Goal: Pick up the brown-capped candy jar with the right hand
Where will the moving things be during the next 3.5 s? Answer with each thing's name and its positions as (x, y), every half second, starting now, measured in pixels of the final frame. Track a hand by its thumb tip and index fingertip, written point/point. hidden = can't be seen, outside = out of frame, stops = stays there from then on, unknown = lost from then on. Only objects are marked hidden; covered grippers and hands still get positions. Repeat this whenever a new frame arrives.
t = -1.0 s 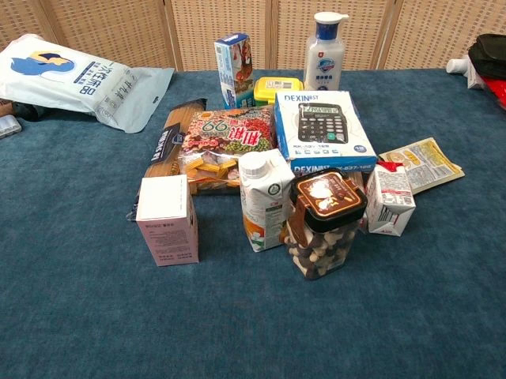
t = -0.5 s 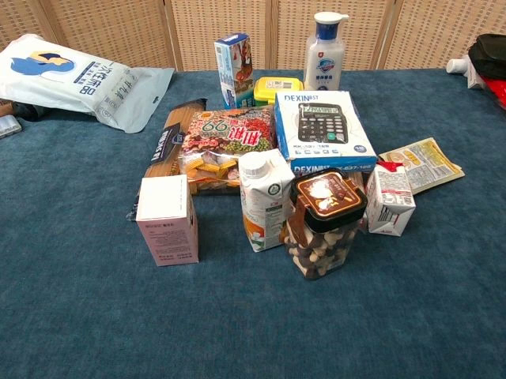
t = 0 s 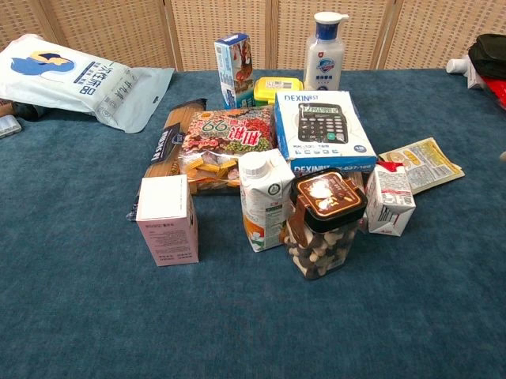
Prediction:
brown-capped candy jar: (324, 223) (324, 223) (324, 223) (324, 223) (324, 225) (331, 225) (356, 208) (382, 103)
small red and white drink carton: (390, 198) (390, 198) (389, 198) (386, 198) (377, 197) (377, 195) (392, 197) (391, 198)
right robot hand: (504, 245)/(500, 157) (504, 249)/(426, 167) (451, 250)/(384, 151) (410, 257)/(352, 157) (383, 254)/(335, 159) (366, 238)/(330, 164) (390, 211)/(361, 148) (427, 96)/(396, 32)

